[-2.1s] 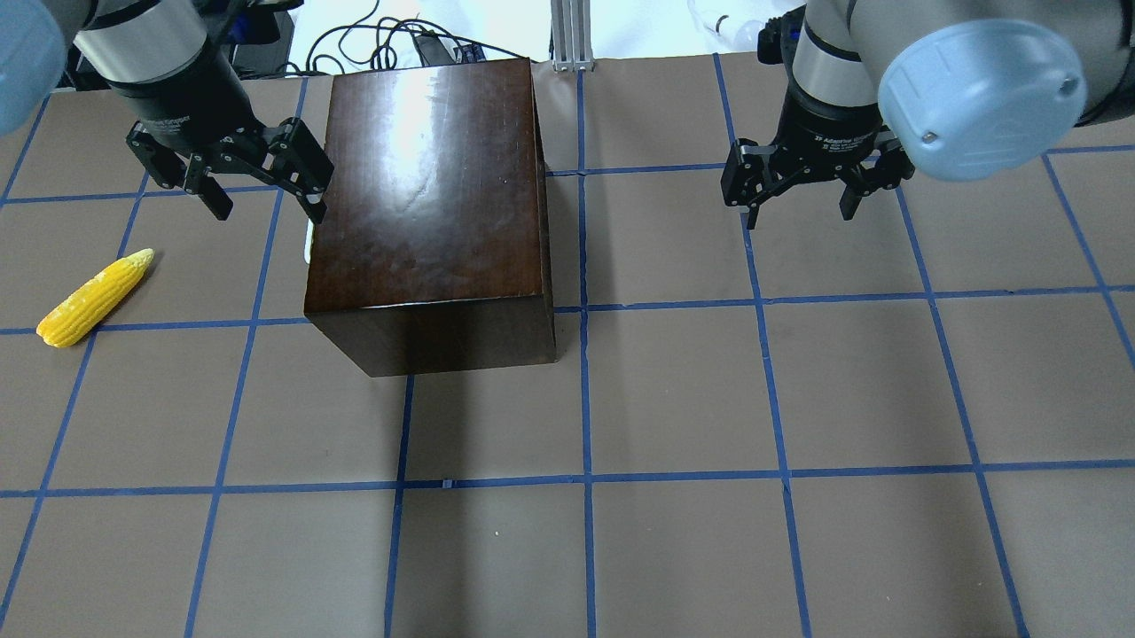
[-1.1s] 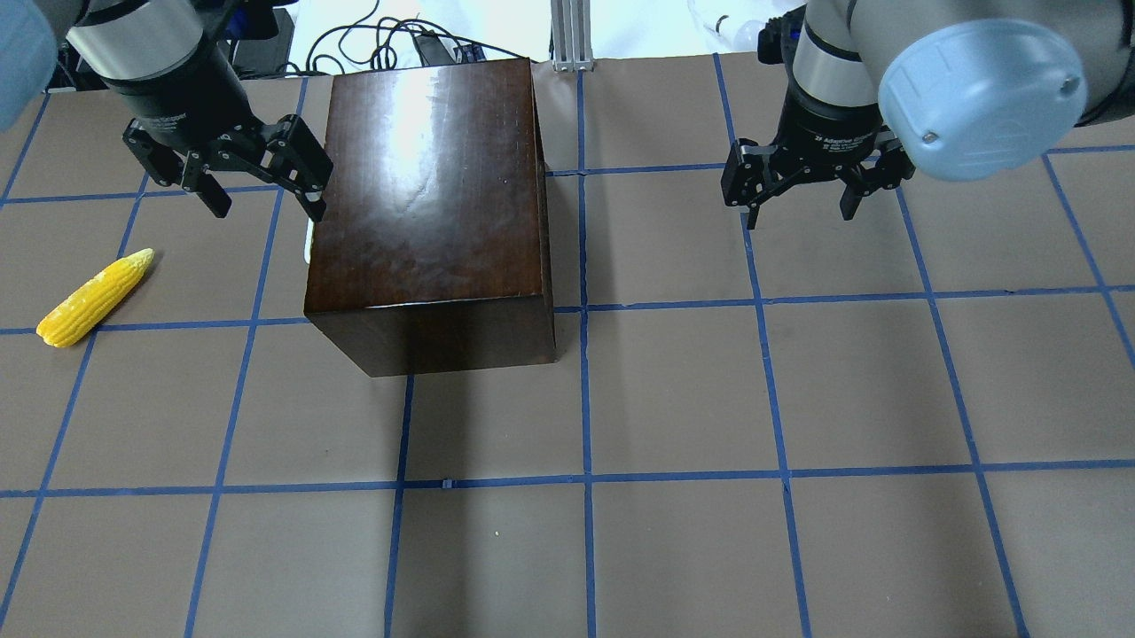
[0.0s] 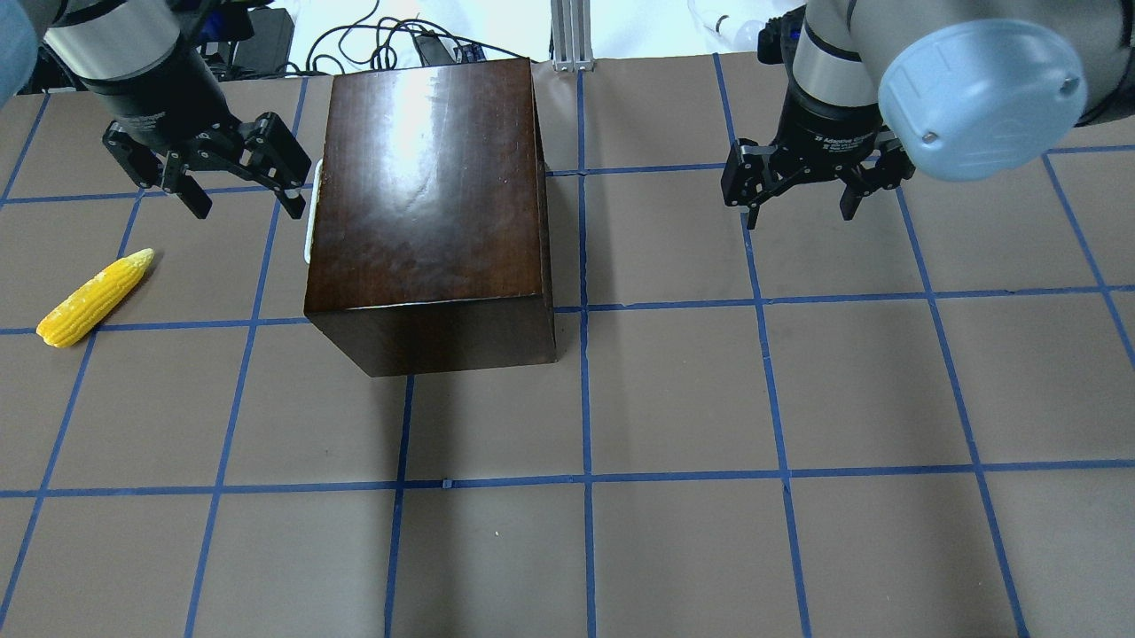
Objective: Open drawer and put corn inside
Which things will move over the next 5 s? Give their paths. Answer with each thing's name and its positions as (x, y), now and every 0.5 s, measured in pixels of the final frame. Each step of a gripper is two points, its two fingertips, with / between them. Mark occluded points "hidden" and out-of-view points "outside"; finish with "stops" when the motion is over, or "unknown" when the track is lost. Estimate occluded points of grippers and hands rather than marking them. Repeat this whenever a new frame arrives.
robot's left gripper: (209, 212)/(295, 211) (142, 194)/(221, 191) (160, 195)/(225, 193) (206, 213)/(262, 206) (242, 224)/(292, 214) (260, 226)/(307, 214) (271, 226)/(316, 214) (280, 227)/(325, 213) (283, 228)/(328, 215) (275, 226)/(319, 214) (256, 229)/(302, 221)

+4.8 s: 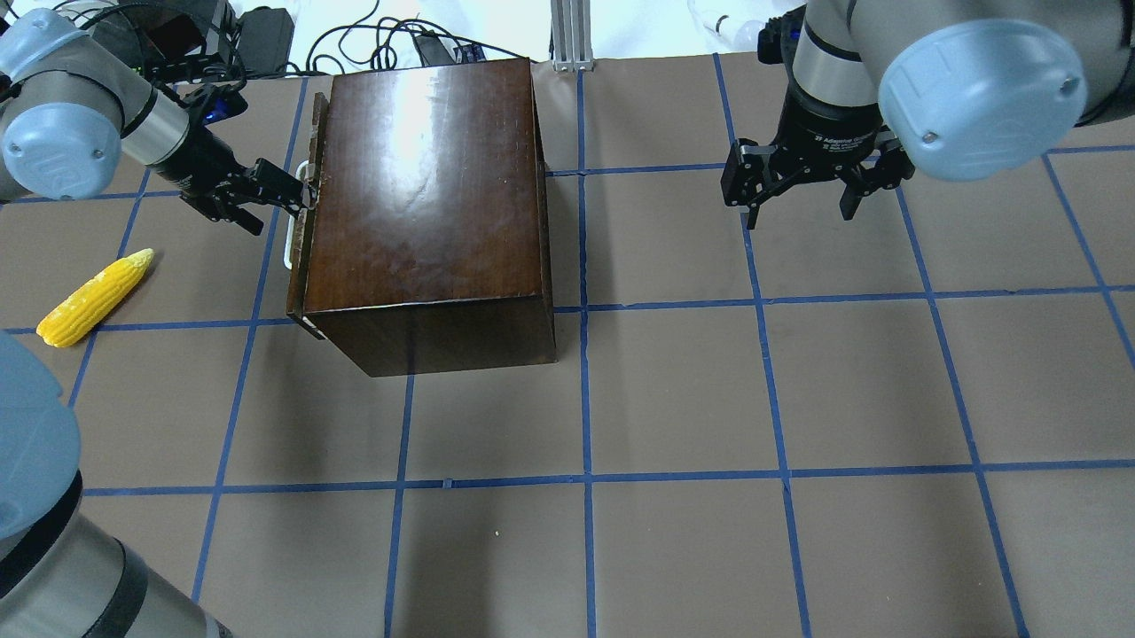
wooden drawer with white handle: (404, 220) (391, 220) (377, 222) (366, 222) (353, 223) (342, 224) (332, 225) stops
robot's left gripper: (263, 229)/(309, 220) (248, 224)/(294, 215) (233, 225)/(280, 218) (221, 225)/(268, 220) (206, 229)/(253, 224) (196, 231)/(242, 228) (185, 233)/(231, 231) (170, 228)/(217, 227) (100, 215)/(148, 219) (29, 246)/(68, 268) (36, 280)/(71, 312)

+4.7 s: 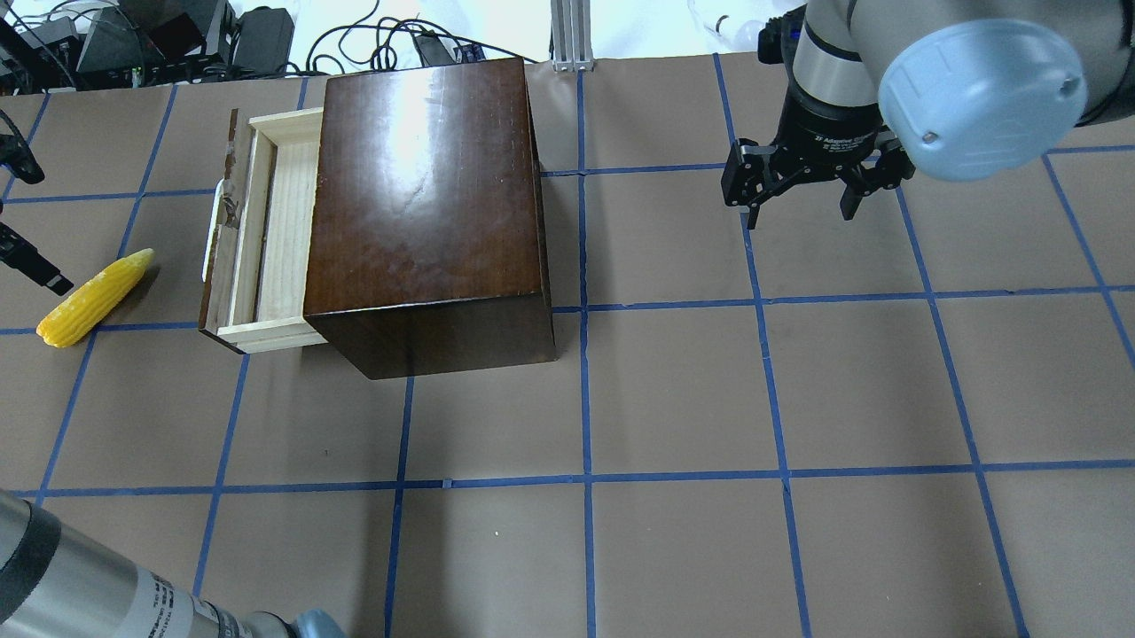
yellow corn cob: (96, 298) (96, 298) (96, 298) (96, 299) (83, 281) (68, 239) (88, 185) (134, 142) (215, 156) (256, 191) (272, 208)
robot's left gripper: (26, 260)/(63, 287) (41, 290)/(73, 324) (52, 303)/(81, 337) (66, 315)/(85, 337) (56, 300)/(71, 317) (43, 264)/(61, 278) (44, 211)/(62, 217) (120, 177)/(142, 179) (212, 195)/(233, 195) (249, 229)/(270, 228) (267, 240)/(287, 238)

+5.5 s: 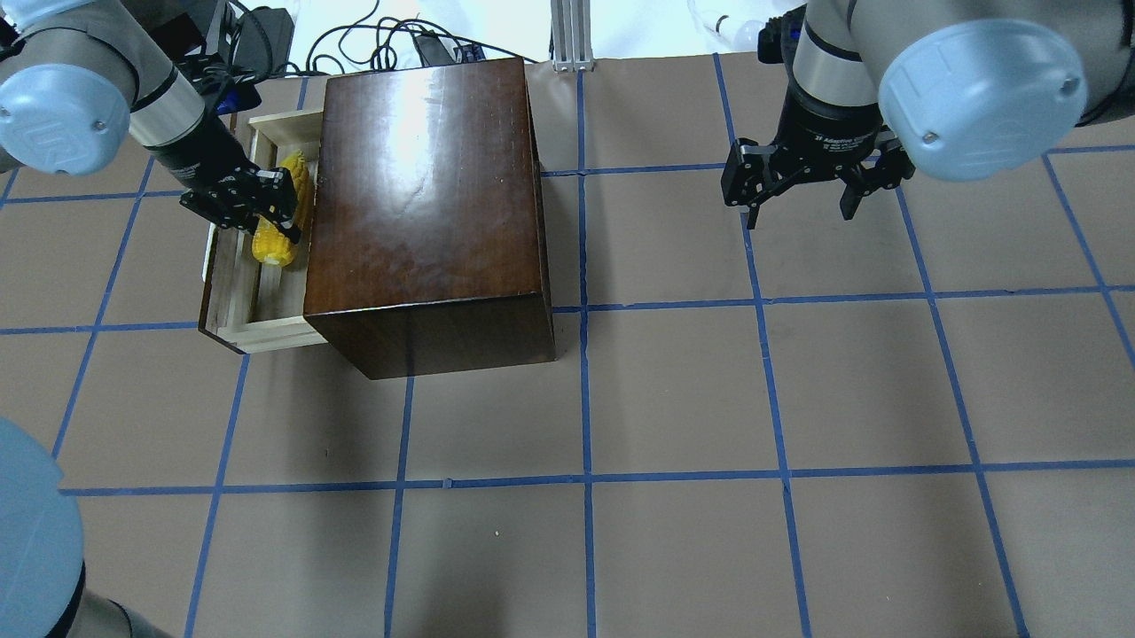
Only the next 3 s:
robot's left gripper: (272, 242)/(296, 239) (243, 230)/(303, 222) (215, 197)/(281, 189) (232, 175)/(309, 171) (297, 205)/(377, 210) (289, 227)/(371, 233) (272, 227)/(354, 230)

